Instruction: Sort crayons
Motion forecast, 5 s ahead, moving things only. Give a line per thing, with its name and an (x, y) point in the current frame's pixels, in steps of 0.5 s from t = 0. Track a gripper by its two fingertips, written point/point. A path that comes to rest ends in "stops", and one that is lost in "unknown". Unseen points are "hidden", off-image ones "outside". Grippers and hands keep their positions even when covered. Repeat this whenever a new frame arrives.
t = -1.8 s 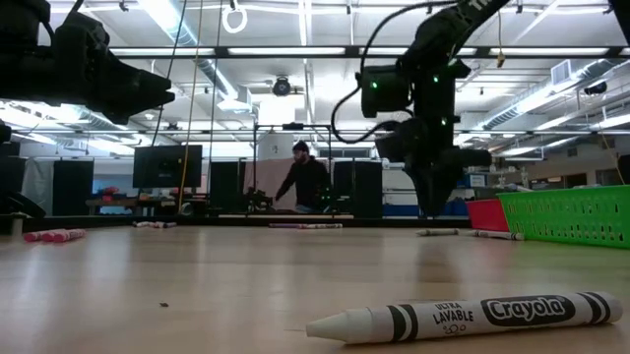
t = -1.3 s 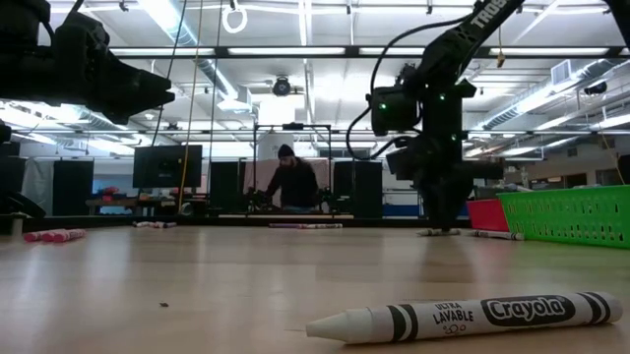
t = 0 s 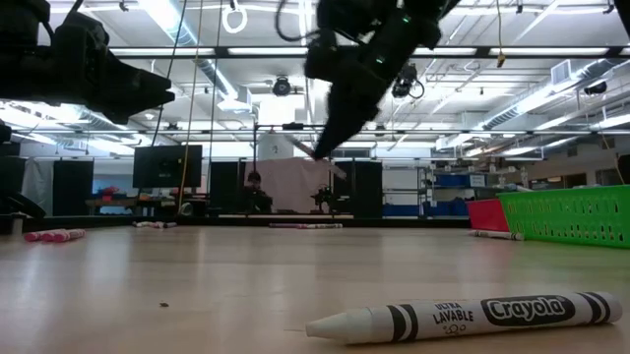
white crayon: (316, 156) (313, 207) (311, 238) stops
white crayon: (494, 234) (494, 234) (494, 234) (494, 234) (494, 234) (495, 234) (458, 236) (482, 240) (506, 244) (529, 249) (535, 250)
robot's right gripper: (311, 155)/(312, 156) (310, 219)/(311, 219) (320, 226)/(323, 226) (461, 227)/(468, 223) (474, 231)/(486, 230) (476, 239)/(481, 238) (425, 200)/(426, 200) (395, 151)/(396, 152) (512, 201)/(501, 201) (565, 247)/(547, 243) (552, 261)/(541, 258)

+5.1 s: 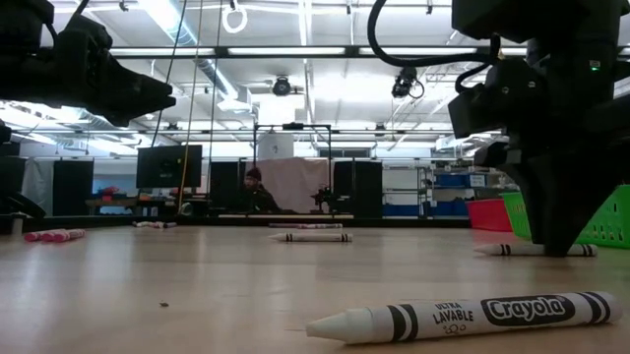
white crayon: (535, 250) (407, 181) (323, 215) (319, 230) (315, 241) stops
robot's left gripper: (175, 101)/(170, 90) (175, 101)/(170, 90) (175, 101)/(170, 89) (175, 100)/(170, 89) (175, 100)/(170, 89) (175, 100)/(170, 89) (175, 97)/(171, 85) (167, 39)/(160, 13) (152, 14)/outside (151, 9)/outside (151, 9)/outside
robot's right gripper: (549, 261)/(544, 259) (403, 181)/(401, 181) (330, 214)/(330, 214) (328, 239)/(329, 235) (393, 140)/(390, 142) (460, 86)/(444, 100) (525, 84)/(495, 108) outside outside outside outside

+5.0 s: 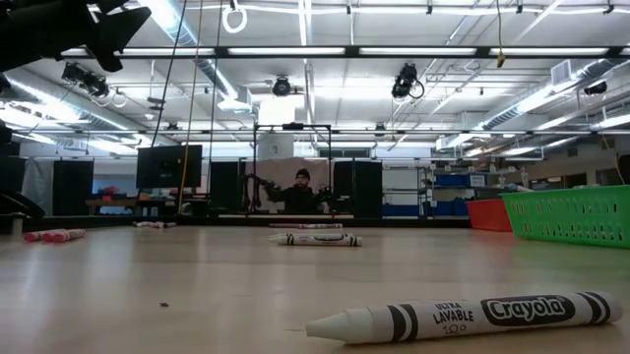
robot's right gripper: outside outside outside outside outside (551, 117)/(551, 117) outside outside outside outside (466, 261)/(458, 261)

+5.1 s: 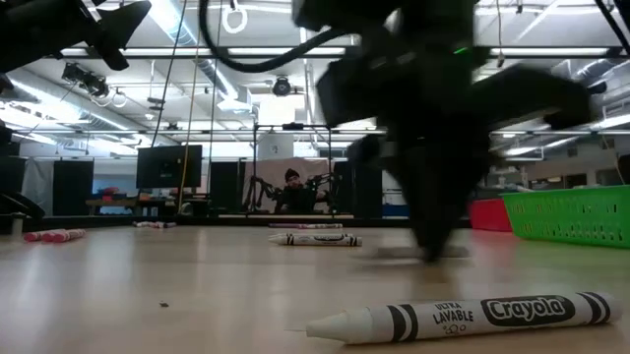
white crayon: (310, 237) (310, 237) (310, 237) (310, 237) (310, 237) (310, 237) (310, 237) (243, 219) hidden hidden hidden
white crayon: (411, 253) (314, 231) (276, 241) (272, 245) stops
robot's left gripper: (152, 1)/outside (164, 15)/outside (216, 63)/(213, 45) (268, 119)/(263, 106) (337, 190)/(341, 190) (334, 235)/(339, 239) (327, 260)/(329, 262) (287, 243)/(287, 243) (48, 157)/(48, 156) outside outside
robot's right gripper: (422, 253)/(417, 251) (293, 220)/(295, 220) (287, 152)/(294, 155) (388, 80)/(390, 90) (411, 89)/(409, 99) (417, 83)/(412, 94) (417, 81)/(412, 93) (417, 83)/(412, 94) (419, 91)/(414, 102) (408, 90)/(405, 99) (392, 94)/(390, 102)

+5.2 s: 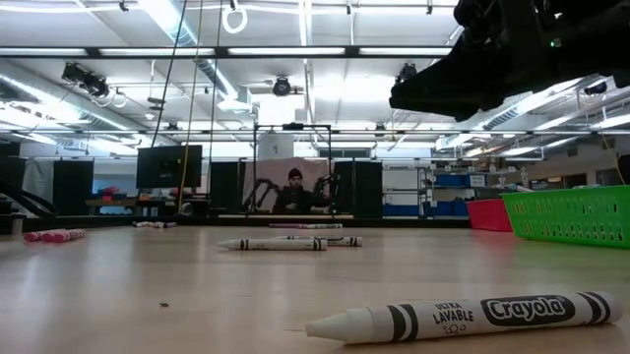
white crayon: (272, 245) (272, 245) (272, 245) (272, 245) (272, 245) (273, 245) (278, 246) (277, 245) (275, 244) (85, 133) hidden
robot's left gripper: outside outside outside (8, 134)/(29, 126) (277, 147)/(281, 141) (301, 230)/(303, 235) (290, 250)/(293, 254) (280, 253)/(282, 255) (276, 254)/(276, 255) (124, 140)/(124, 140) outside
robot's right gripper: (391, 93)/(390, 102) (401, 106)/(398, 115) (404, 99)/(401, 110) (401, 100)/(398, 110) (398, 97)/(395, 106) (402, 105)/(398, 114) (402, 105)/(398, 114) (402, 104)/(399, 114) (402, 104)/(398, 113) (403, 107)/(399, 116) (390, 88)/(388, 97)

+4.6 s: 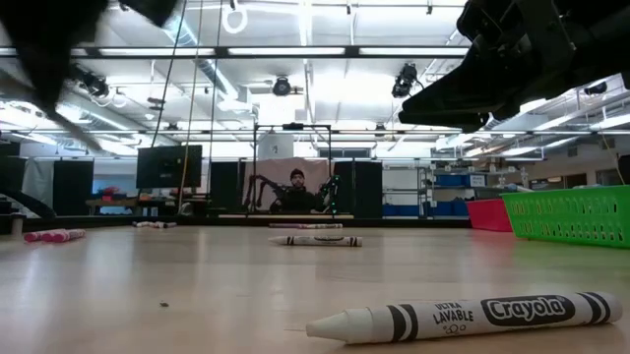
robot's left gripper: (45, 112)/(45, 111) outside outside outside (107, 116)/(118, 111) (340, 179)/(345, 179) (346, 240)/(345, 242) (329, 270)/(329, 272) (189, 181)/(189, 181) outside outside
robot's right gripper: (403, 108)/(400, 117) (385, 77)/(384, 87) (379, 76)/(377, 87) (389, 81)/(386, 95) (396, 74)/(391, 90) (396, 73)/(390, 88) (410, 89)/(401, 102) (409, 89)/(401, 103) (411, 95)/(403, 108) (411, 94)/(403, 108) (397, 99)/(393, 111)

